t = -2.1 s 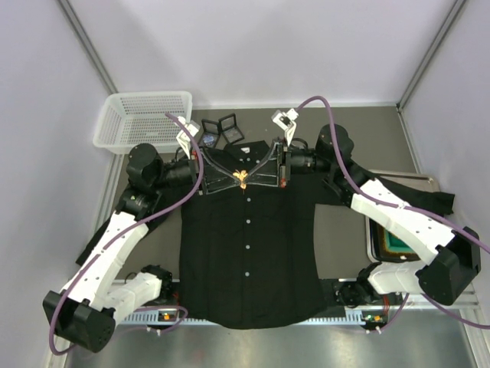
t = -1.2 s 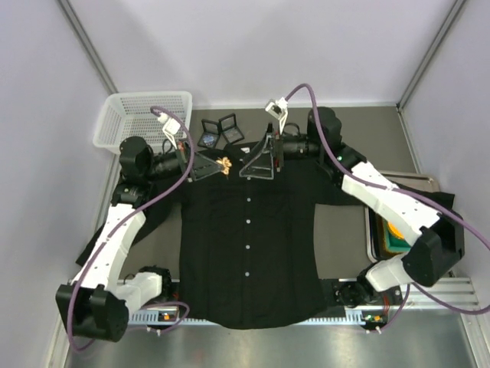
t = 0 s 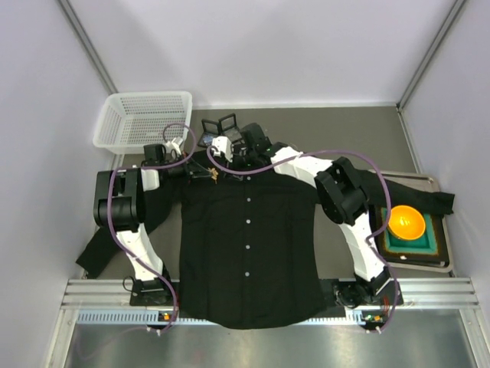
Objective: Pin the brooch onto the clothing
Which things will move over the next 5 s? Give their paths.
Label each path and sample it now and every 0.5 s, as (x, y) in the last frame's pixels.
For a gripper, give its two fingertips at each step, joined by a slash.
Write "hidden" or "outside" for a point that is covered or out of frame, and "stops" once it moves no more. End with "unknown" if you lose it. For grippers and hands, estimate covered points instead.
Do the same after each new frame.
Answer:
gold brooch: (214, 174) (211, 177) (207, 185) (205, 186) (205, 186) (206, 186) (207, 186) (208, 186) (210, 185) (213, 183) (217, 181)
black button-up shirt: (251, 228) (251, 228) (251, 228) (252, 230) (256, 237) (259, 241) stops
robot's left gripper: (213, 174)/(213, 174) (208, 178)/(208, 178) (205, 187)/(205, 187) (204, 188)/(204, 188) (203, 187)/(203, 187) (207, 188)/(207, 188) (210, 186)/(210, 186) (211, 185)/(211, 185) (212, 185)/(212, 185) (218, 186)/(218, 186) (216, 181)/(216, 181)
robot's right gripper: (224, 176)/(225, 164) (226, 192)/(227, 177) (233, 222)/(231, 211) (252, 242)/(248, 233) (270, 260)/(264, 252) (236, 194)/(235, 184) (229, 205)/(228, 195) (231, 209)/(230, 201) (229, 205)/(229, 205) (231, 202)/(231, 200) (232, 188)/(233, 180)

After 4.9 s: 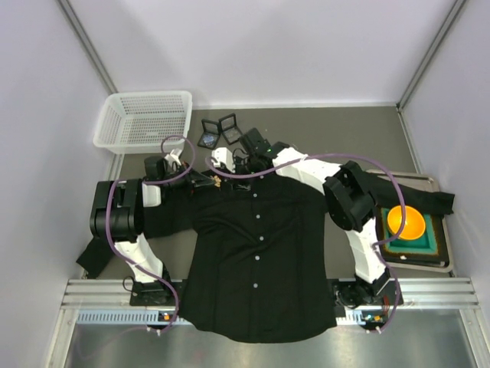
robot's left gripper: (216, 182)/(216, 182) (215, 181)/(215, 181) (216, 182)/(216, 182) (217, 179)/(217, 179) (223, 179)/(223, 179) (228, 181)/(228, 181) (228, 181)/(228, 181) (228, 181)/(228, 181) stops
robot's right gripper: (232, 189)/(232, 180) (232, 202)/(232, 193) (232, 200)/(232, 200) (232, 189)/(232, 189) stops

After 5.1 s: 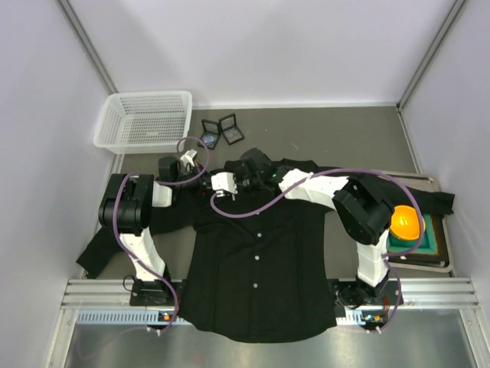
robot's right gripper: (232, 189)/(232, 189) (234, 191)/(234, 190) (237, 192)/(237, 178) (236, 191)/(239, 181) (235, 193)/(236, 191) (234, 192)/(235, 190) (233, 193)/(235, 189) (235, 190)/(237, 186) (234, 189)/(235, 187) stops

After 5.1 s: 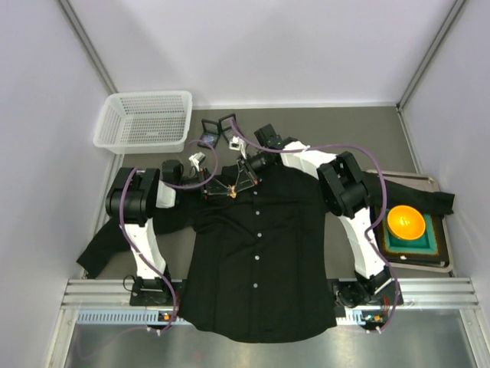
robot's left gripper: (231, 194)/(232, 191) (215, 188)/(220, 192) (218, 199)/(220, 215) (230, 196)/(232, 208) (232, 199)/(233, 207) (232, 203)/(232, 205) (231, 201)/(231, 201) (231, 196)/(231, 196) (228, 190)/(230, 198) (219, 184)/(224, 208) (229, 188)/(232, 209)

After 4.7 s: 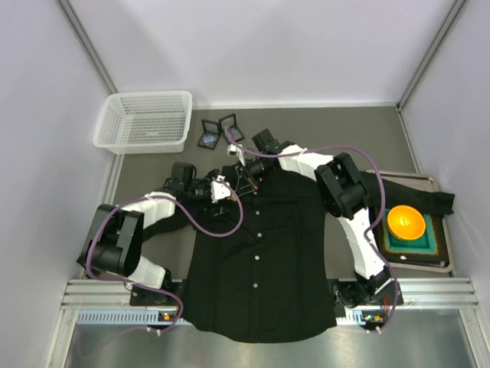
gold brooch: (231, 196) (231, 196) (231, 195) (231, 195) (232, 191) (232, 191) (231, 190) (229, 189) (229, 186) stops
robot's left gripper: (225, 186)/(229, 210) (230, 189)/(232, 206) (230, 193)/(231, 198) (230, 195)/(230, 198) (230, 194)/(231, 195) (230, 194)/(231, 196) (230, 194)/(231, 196) (230, 194)/(230, 194) (228, 192)/(229, 192) stops
robot's right gripper: (235, 196)/(235, 196) (235, 196)/(235, 196) (235, 196)/(235, 196) (234, 196)/(234, 196) (235, 192)/(235, 192) (234, 191)/(234, 191) (233, 190)/(233, 190) (232, 190)/(233, 187) (234, 191)/(236, 183) (234, 196)/(234, 187) (231, 189)/(231, 180)

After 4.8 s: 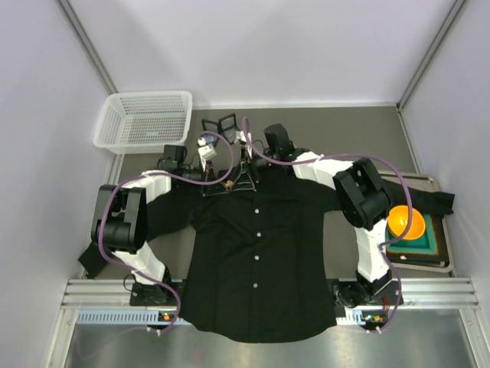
robot's left gripper: (229, 190)/(229, 190) (230, 189)/(230, 190) (230, 188)/(230, 189) (229, 189)/(230, 190) (230, 190)/(230, 191) (229, 190)/(229, 190) (226, 189)/(226, 189) (225, 189)/(225, 198) (206, 172)/(210, 186) (209, 170)/(217, 180) (197, 175)/(206, 184)
robot's right gripper: (231, 189)/(231, 180) (230, 188)/(230, 183) (229, 186)/(229, 184) (230, 186)/(230, 186) (231, 187)/(231, 187) (234, 192)/(233, 187) (236, 183)/(237, 179) (249, 177)/(251, 172) (256, 180)/(259, 176) (256, 173)/(262, 166) (252, 169)/(256, 163)

